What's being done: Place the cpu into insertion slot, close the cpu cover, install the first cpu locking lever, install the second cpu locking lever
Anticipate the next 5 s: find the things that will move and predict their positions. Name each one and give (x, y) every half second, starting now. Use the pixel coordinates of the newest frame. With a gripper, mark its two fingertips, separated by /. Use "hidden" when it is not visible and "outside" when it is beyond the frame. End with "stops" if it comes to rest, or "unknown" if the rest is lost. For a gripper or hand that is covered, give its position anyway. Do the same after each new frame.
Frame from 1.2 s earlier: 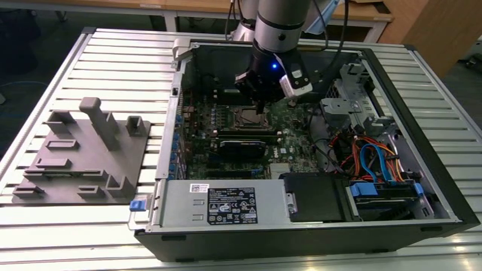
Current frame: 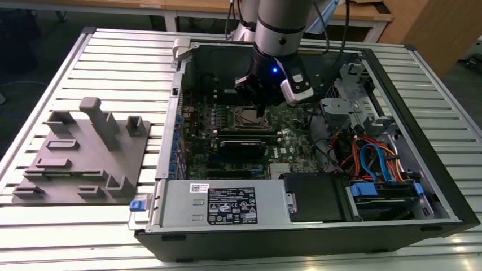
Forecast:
gripper: (259, 119)/(259, 119) (259, 120)/(259, 120) (259, 120)/(259, 120) (259, 121)/(259, 121) (258, 122)/(258, 122) (254, 122)/(254, 122) (251, 124)/(251, 124) (246, 126)/(246, 126) (245, 129)/(245, 129) (243, 129)/(243, 129) (241, 130)/(241, 130)

